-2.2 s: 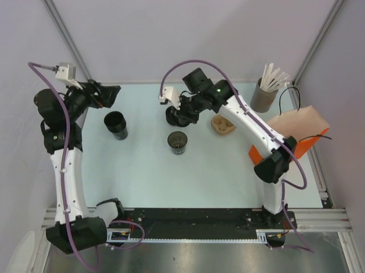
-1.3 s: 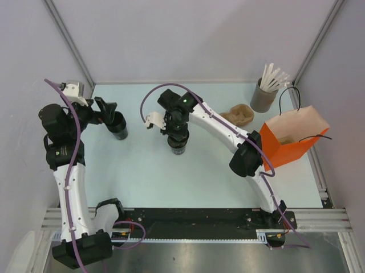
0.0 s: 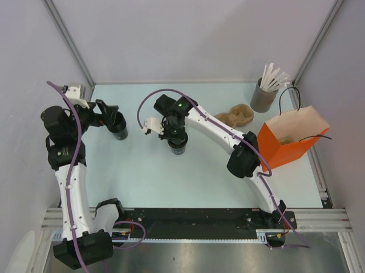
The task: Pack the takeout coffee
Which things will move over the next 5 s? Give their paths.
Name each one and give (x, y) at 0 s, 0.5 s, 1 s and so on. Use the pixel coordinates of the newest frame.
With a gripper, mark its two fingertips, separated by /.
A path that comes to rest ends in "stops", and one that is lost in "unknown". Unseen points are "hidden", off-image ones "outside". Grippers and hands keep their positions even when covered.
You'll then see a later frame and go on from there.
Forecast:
robot's left gripper: (96, 103)/(117, 106) (96, 103)/(116, 106) (96, 103)/(116, 106) (96, 104)/(116, 106) (95, 104)/(115, 106) (98, 105)/(118, 108) (127, 107)/(142, 114) (158, 120)/(169, 125) (166, 132)/(175, 136) (169, 135)/(177, 138) (172, 139)/(177, 140)
robot's right gripper: (177, 143)/(177, 143) (177, 144)/(177, 144) (177, 145)/(177, 145) (178, 145)/(178, 144) (177, 146)/(177, 143) (177, 142)/(178, 130) (199, 127)/(206, 110) (204, 133)/(211, 115) (206, 136)/(213, 118) stops

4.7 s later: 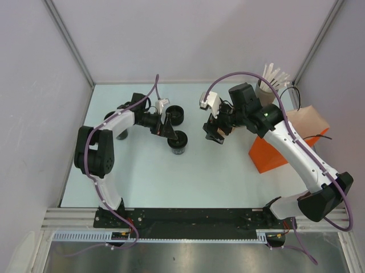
robot's right gripper: (207, 137)/(213, 119) (207, 139)/(213, 122) (196, 133)/(202, 121) (191, 131)/(196, 128) (186, 132)/(189, 130) (185, 135)/(187, 134) (185, 135)/(188, 134) (186, 136)/(187, 135) (185, 136)/(187, 136) stops

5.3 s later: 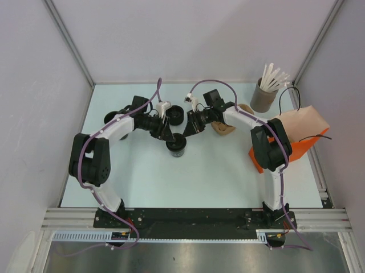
robot's left gripper: (170, 138)/(174, 140) (168, 137)/(174, 140) (167, 137)/(173, 140) (166, 136)/(173, 140) (167, 133)/(173, 137) (164, 135)/(171, 140) (164, 135)/(171, 140) (163, 135)/(170, 140) (163, 135)/(171, 140) (163, 127)/(172, 133) (162, 133)/(171, 141)
robot's right gripper: (184, 139)/(184, 138) (183, 139)/(184, 139) (182, 140)/(183, 139) (180, 140)/(181, 140) (181, 137)/(182, 136) (179, 139)/(181, 138) (183, 142)/(189, 138) (186, 141)/(192, 137) (185, 142)/(191, 138) (182, 136)/(188, 132) (183, 139)/(189, 136)

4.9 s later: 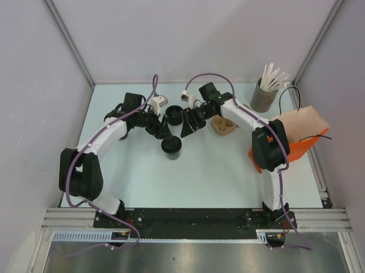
robot's left gripper: (163, 128)/(172, 135) (162, 135)/(171, 142) (163, 136)/(171, 143) (163, 136)/(172, 143) (163, 136)/(172, 143) (164, 137)/(172, 143) (164, 137)/(172, 143) (165, 137)/(172, 143) (165, 137)/(172, 143) (163, 136)/(171, 142) (164, 131)/(172, 137)
robot's right gripper: (182, 136)/(188, 132) (184, 149)/(189, 147) (181, 146)/(184, 146) (179, 148)/(182, 148) (179, 149)/(180, 150) (179, 149)/(180, 149) (179, 149)/(180, 149) (179, 149)/(180, 150) (180, 143)/(183, 143) (179, 139)/(183, 139) (177, 138)/(182, 138)

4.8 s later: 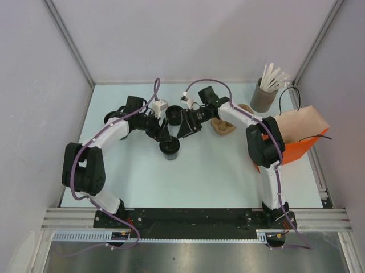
robot's left gripper: (164, 133)/(172, 139) (153, 126)/(162, 132) (150, 136)/(159, 141) (151, 136)/(160, 141) (153, 137)/(161, 142) (158, 142)/(161, 144) (158, 141)/(161, 144) (156, 140)/(161, 143) (157, 140)/(162, 143) (155, 140)/(161, 143) (154, 137)/(160, 140)
robot's right gripper: (177, 137)/(182, 137) (173, 141)/(179, 140) (172, 143)/(178, 142) (171, 144)/(176, 143) (171, 143)/(175, 142) (171, 143)/(174, 142) (171, 143)/(175, 143) (171, 143)/(175, 142) (171, 143)/(175, 142) (168, 143)/(173, 141) (168, 140)/(174, 137)

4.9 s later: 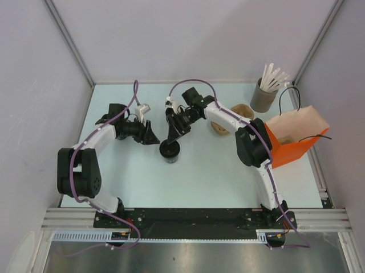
robot's left gripper: (154, 138)/(160, 142) (157, 134)/(162, 137) (160, 136)/(165, 139) (161, 134)/(166, 138) (163, 135)/(167, 138) (163, 135)/(167, 138) (162, 137)/(167, 141) (162, 140)/(166, 143) (163, 141)/(166, 144) (158, 133)/(162, 137) (156, 146)/(160, 149)
robot's right gripper: (168, 142)/(174, 139) (172, 143)/(178, 141) (171, 146)/(177, 144) (172, 148)/(176, 146) (168, 142)/(173, 138) (171, 147)/(176, 143) (171, 150)/(176, 147) stops

